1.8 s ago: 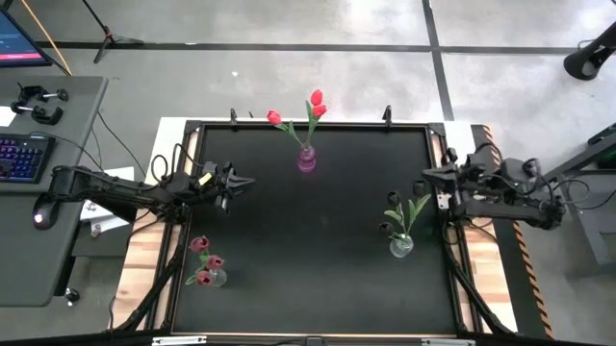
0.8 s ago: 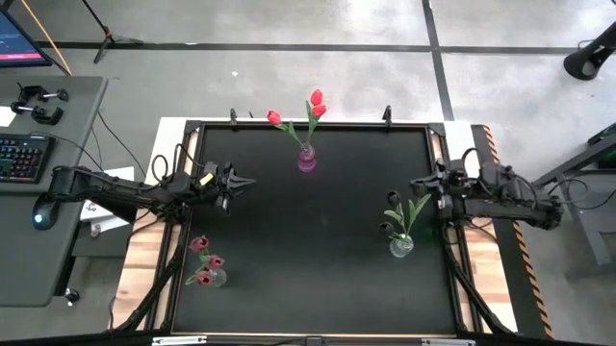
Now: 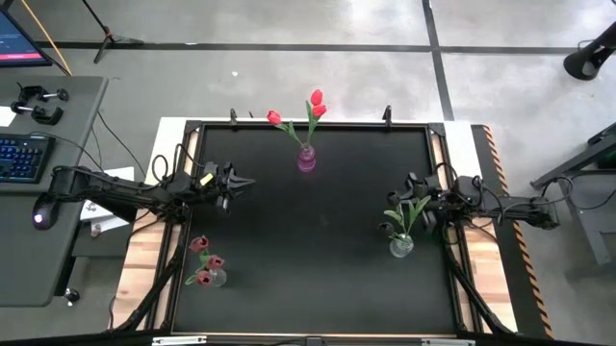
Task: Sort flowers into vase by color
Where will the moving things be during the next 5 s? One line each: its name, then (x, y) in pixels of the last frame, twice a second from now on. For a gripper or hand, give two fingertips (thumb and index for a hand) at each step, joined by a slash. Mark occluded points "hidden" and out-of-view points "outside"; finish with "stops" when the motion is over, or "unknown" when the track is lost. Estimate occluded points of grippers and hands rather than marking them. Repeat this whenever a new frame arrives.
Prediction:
left gripper: (256, 181)/(255, 183) (256, 181)/(255, 183) (252, 181)/(251, 183) (230, 172)/(229, 174) (212, 167)/(212, 170) (219, 179)/(219, 182) (241, 192)/(241, 194) stops

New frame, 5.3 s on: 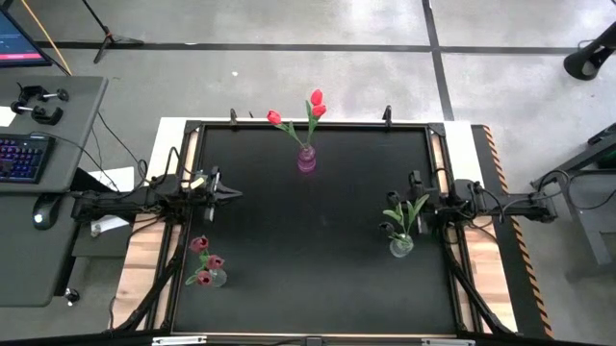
human hand: outside outside outside outside outside (8, 271)/(37, 254) (20, 227)/(42, 210) (24, 215)/(42, 196) stops

